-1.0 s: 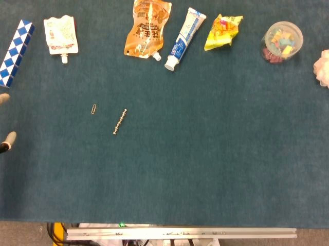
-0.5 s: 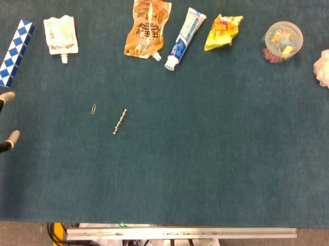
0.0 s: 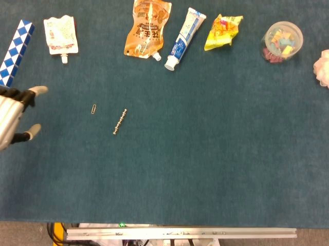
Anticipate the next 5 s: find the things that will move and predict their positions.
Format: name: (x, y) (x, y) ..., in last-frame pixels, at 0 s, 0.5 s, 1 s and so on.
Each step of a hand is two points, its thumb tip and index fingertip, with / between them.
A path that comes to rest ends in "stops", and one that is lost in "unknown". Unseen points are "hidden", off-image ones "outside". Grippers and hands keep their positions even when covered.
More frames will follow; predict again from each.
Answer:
silver beaded metal rod: (120, 121) (120, 121) (120, 121) (120, 121) (120, 121) (121, 123) (127, 129) (130, 132) (130, 133) (127, 133) (124, 133)
five-fingered robot hand: (39, 126)/(46, 89) (77, 115)/(96, 105) (104, 120)/(123, 111) (108, 118)/(123, 111) (103, 117)/(117, 112) (106, 121)/(118, 116) (114, 132)/(126, 127) (114, 146)/(129, 142) (109, 148)/(123, 144) (101, 139)/(115, 135) (102, 134)/(115, 126)

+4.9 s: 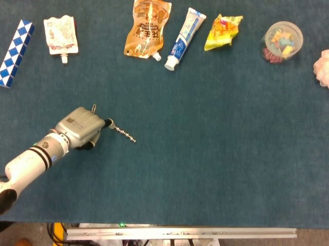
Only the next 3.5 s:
five-fingered robot hand: (99, 132)/(112, 128) (112, 139)/(127, 120) (120, 142)/(129, 128) (122, 143)/(128, 133) (124, 143)/(129, 134) (126, 142)/(129, 135) (128, 139)/(129, 135) (128, 133)/(128, 129)

